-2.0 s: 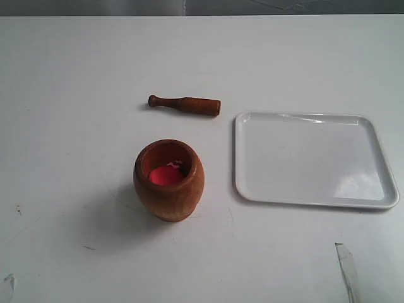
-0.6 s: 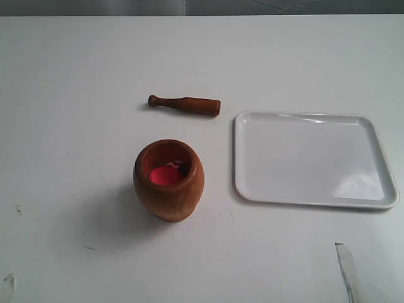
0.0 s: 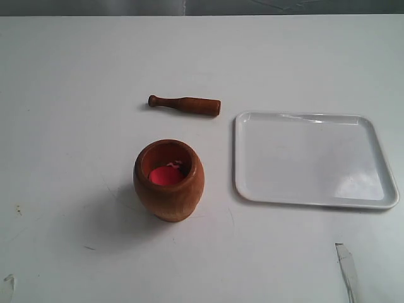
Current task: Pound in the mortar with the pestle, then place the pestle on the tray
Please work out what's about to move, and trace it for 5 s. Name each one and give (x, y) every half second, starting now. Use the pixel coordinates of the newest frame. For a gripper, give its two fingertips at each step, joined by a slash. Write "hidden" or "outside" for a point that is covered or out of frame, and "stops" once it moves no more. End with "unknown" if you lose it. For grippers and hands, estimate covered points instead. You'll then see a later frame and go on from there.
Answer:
brown wooden pestle: (186, 105) (186, 105) (186, 105) (186, 105) (186, 105) (186, 105) (186, 105) (186, 105) (187, 104) (189, 102) (179, 62)
robot's right gripper: outside outside outside outside (309, 13)/(309, 13) (211, 67)/(211, 67) (160, 73)/(160, 71) (150, 83)/(162, 52) (167, 109)/(177, 81) (171, 105)/(174, 92) (143, 49)/(148, 38)

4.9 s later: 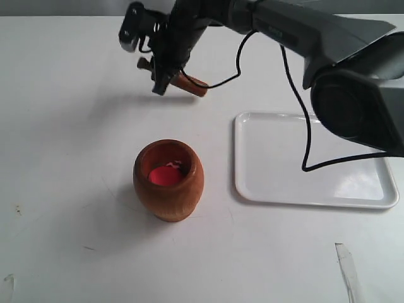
brown wooden pestle: (174, 77) (199, 1) (174, 1) (168, 29) (163, 88) (163, 127) (160, 105) (154, 134) (143, 94) (158, 142) (157, 134)
robot's right gripper: (157, 80)/(160, 69) outside outside (180, 12)/(195, 2) (160, 83)/(173, 69) (151, 131)/(162, 118) (140, 62)/(155, 46) (135, 136)/(146, 123) (124, 106)/(136, 91) (140, 142)/(151, 128) (136, 95)/(149, 78)

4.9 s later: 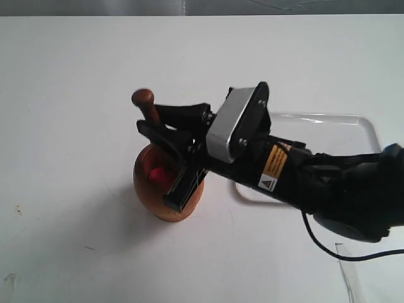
brown wooden pestle: (157, 133) (157, 137) (157, 140) (225, 108) (310, 68) (337, 41) (324, 24) (309, 102) (310, 148) (306, 166) (302, 181)
robot's right gripper: (139, 121)/(151, 106) (138, 67)/(153, 47) (141, 142)/(152, 129) (142, 74)/(158, 56) outside (343, 24)/(366, 11) outside (258, 102)/(267, 91) (292, 159)/(296, 147) (282, 171)/(296, 135) (291, 66)/(327, 23)

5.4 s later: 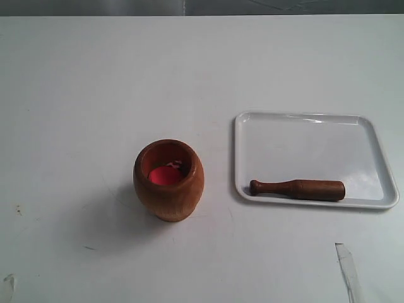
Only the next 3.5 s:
robot's right gripper: outside outside outside outside (384, 189)/outside (374, 194)/(403, 175) outside outside

